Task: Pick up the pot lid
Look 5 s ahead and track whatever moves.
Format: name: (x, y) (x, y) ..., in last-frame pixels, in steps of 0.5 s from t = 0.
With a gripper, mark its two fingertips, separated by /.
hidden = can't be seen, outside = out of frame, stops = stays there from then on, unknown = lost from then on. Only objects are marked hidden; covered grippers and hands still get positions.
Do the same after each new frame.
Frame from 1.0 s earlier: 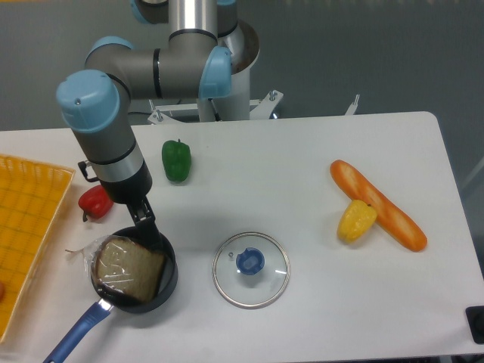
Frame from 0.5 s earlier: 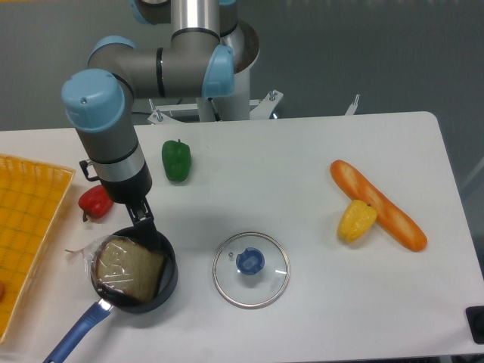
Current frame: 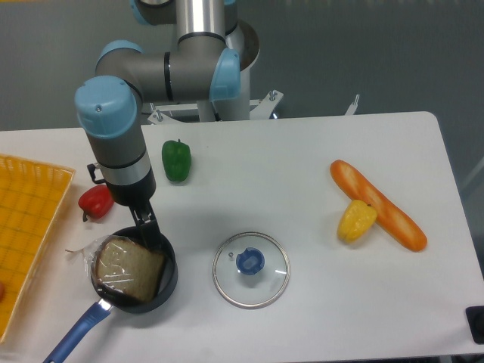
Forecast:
gripper: (154, 247)/(139, 213) (176, 250)/(155, 218) (235, 262)/(207, 233) (251, 270)/(224, 240) (262, 274)/(236, 244) (267, 279)/(241, 249) (270, 280)/(244, 250) (270, 278)/(244, 249) (269, 278)/(242, 248) stops

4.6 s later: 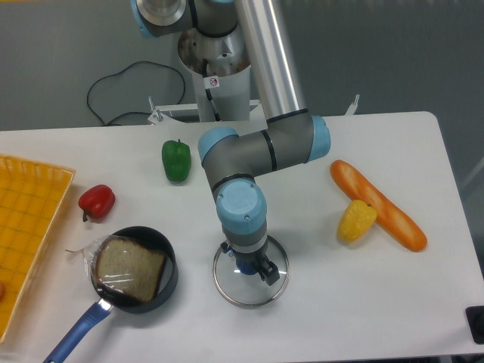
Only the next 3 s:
glass pot lid with blue knob: (251, 270) (251, 270) (251, 270) (250, 269) (244, 265) (239, 261) (236, 259)
gripper: (266, 277)/(240, 247) (265, 276)/(240, 246) (263, 274)/(241, 250) (261, 274)/(244, 255) (260, 274)/(246, 259) (255, 266)/(242, 250) (232, 250)/(220, 233)

